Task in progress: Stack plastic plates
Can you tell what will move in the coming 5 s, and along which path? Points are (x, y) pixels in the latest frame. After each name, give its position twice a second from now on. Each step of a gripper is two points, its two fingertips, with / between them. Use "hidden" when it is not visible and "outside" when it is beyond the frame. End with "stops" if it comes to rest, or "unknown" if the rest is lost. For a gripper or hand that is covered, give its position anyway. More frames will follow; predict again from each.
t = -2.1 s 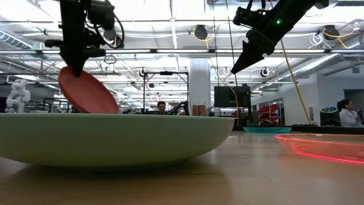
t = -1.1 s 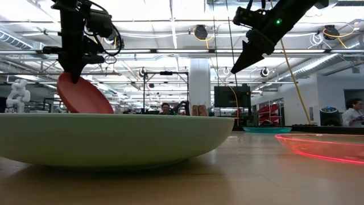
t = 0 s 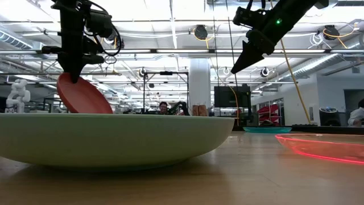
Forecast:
pale green plastic plate: (108, 140) (108, 140) (108, 140) (108, 140) (108, 140) (108, 140) (109, 140) (118, 125) (132, 99) (111, 112) (118, 61)
robot's left gripper: (74, 82)/(76, 83) (71, 81)/(79, 84) (107, 73)/(115, 73) (124, 52)/(127, 49) (115, 36)/(118, 37) (90, 27)/(97, 29) (86, 28)/(93, 30) stops
robot's right gripper: (231, 72)/(232, 71) (231, 73)/(232, 72) (230, 71)/(231, 70) (220, 59)/(223, 59) (185, 34)/(187, 38) (153, 55)/(155, 59) (153, 111)/(155, 113) (149, 118)/(155, 122) (157, 146)/(163, 149) (150, 121)/(150, 121) (149, 84)/(149, 84)

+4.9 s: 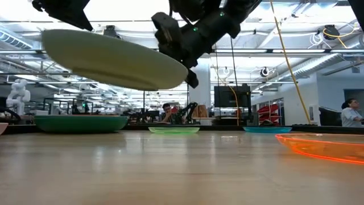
pale green plastic plate: (115, 60) (129, 64) (117, 82) (109, 96) (101, 108) (94, 111) (86, 114) (82, 116) stops
robot's left gripper: (86, 28)/(93, 30) (87, 24)/(94, 26) (87, 22)/(95, 25) (87, 21)/(95, 24) (87, 21)/(95, 24) (87, 24)/(94, 27) (84, 33)/(91, 36) (85, 28)/(91, 27) (84, 25)/(88, 22) (85, 26)/(89, 24) (84, 28)/(88, 26)
robot's right gripper: (146, 84)/(147, 84) (151, 76)/(152, 76) (140, 87)/(140, 87) (128, 96)/(128, 96) (127, 97)/(130, 99) (119, 89)/(123, 93) (121, 48)/(124, 51) (108, 23)/(110, 27) (120, 34)/(121, 38) (137, 39)/(136, 43) (167, 51)/(165, 54)

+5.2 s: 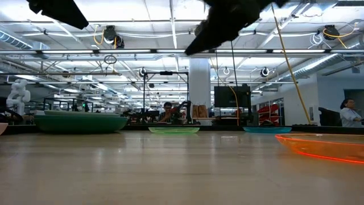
pink plastic plate: (2, 129) (2, 129) (2, 129) (2, 129) (2, 129) (3, 127) (8, 122) (51, 82) (95, 80) (94, 90) (87, 92)
robot's left gripper: (85, 28)/(89, 26) (81, 35)/(84, 29) (52, 81)/(42, 79) (41, 101)/(19, 100) (13, 123)/outside (4, 137)/outside outside (77, 61)/(77, 61) (98, 63)/(98, 63) (86, 74)/(86, 74) (77, 77)/(78, 77)
robot's right gripper: (188, 47)/(186, 49) (220, 3)/(217, 6) (229, 1)/(225, 3) (238, 3)/(235, 6) (239, 4)/(235, 7) (239, 3)/(235, 7) (239, 4)/(235, 7) (239, 4)/(235, 8) (240, 8)/(236, 11) (241, 10)/(237, 14) (242, 12)/(238, 16)

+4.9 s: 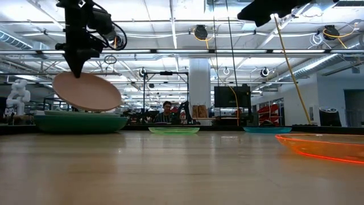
pink plastic plate: (87, 92) (85, 95) (85, 96) (82, 108) (82, 112) stops
robot's left gripper: (78, 77)/(78, 77) (77, 77)/(78, 77) (77, 77)/(78, 77) (79, 77)/(81, 78) (82, 76)/(87, 78) (103, 72)/(108, 73) (135, 66)/(139, 65) (168, 94)/(170, 95) (152, 104)/(153, 107) (101, 85)/(102, 89) (91, 100)/(94, 104)
robot's right gripper: (242, 12)/(238, 15) (242, 12)/(238, 16) (242, 12)/(238, 16) (243, 14)/(239, 17) (243, 15)/(239, 18) (243, 15)/(240, 19) (243, 15)/(240, 19) (243, 15)/(240, 19) (244, 16)/(240, 20) (244, 18)/(241, 22) (247, 23)/(244, 27)

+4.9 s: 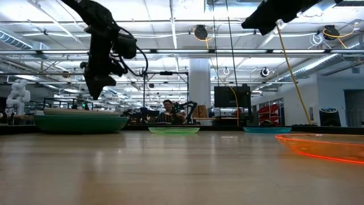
robot's left gripper: (94, 95)/(96, 99) (87, 114)/(90, 118) (94, 113)/(96, 118) (98, 109)/(100, 114) (113, 100)/(115, 104) (153, 91)/(155, 92) (175, 101)/(176, 103) (181, 120)/(182, 122) (176, 130)/(178, 133) stops
robot's right gripper: (246, 21)/(243, 25) (244, 27)/(240, 32) (234, 49)/(233, 50) (224, 47)/(225, 48) (220, 47)/(221, 47) (215, 39)/(216, 39) (214, 35)/(215, 35) (215, 36)/(215, 36) (215, 39)/(216, 38) stops

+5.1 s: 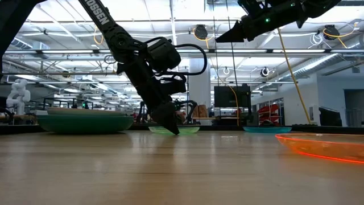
translucent lime green plate: (174, 130) (173, 130) (172, 130) (172, 130) (172, 130) (172, 130) (172, 130) (171, 130) (169, 130) (172, 112) (158, 83)
robot's left gripper: (176, 132)/(177, 134) (177, 130)/(178, 131) (177, 108)/(178, 109) (172, 113)/(172, 114) (172, 115)/(173, 118) (172, 128)/(173, 132) (173, 130)/(175, 135) (174, 131)/(174, 134) (176, 132)/(176, 132) (178, 109)/(178, 109) (155, 72)/(155, 72)

